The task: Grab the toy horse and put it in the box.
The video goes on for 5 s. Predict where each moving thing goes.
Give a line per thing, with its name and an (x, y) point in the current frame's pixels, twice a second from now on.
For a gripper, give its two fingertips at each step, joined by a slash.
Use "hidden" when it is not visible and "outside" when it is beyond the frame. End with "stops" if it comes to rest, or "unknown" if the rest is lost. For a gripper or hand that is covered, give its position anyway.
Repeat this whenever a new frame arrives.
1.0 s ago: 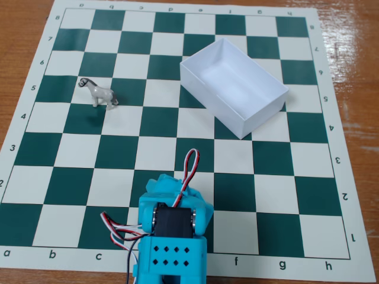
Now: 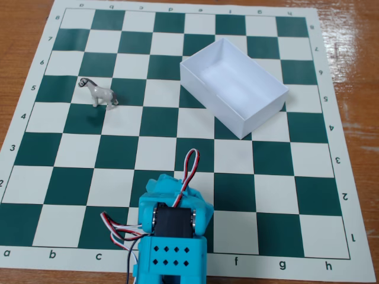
gripper: outside outside outside/(183, 258) (153, 199)/(171, 177) (132, 184)/(146, 167) (126, 175)/(139, 160) (125, 176)/(128, 173) (153, 150)/(156, 147) (208, 142)/(211, 139) (209, 150)/(218, 141) (211, 141)/(226, 125)

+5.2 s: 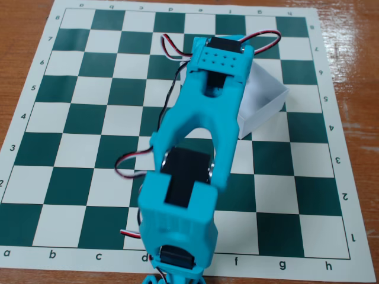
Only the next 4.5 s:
gripper: (205, 159)/(221, 143) outside/(192, 261) outside/(190, 267) outside outside stops

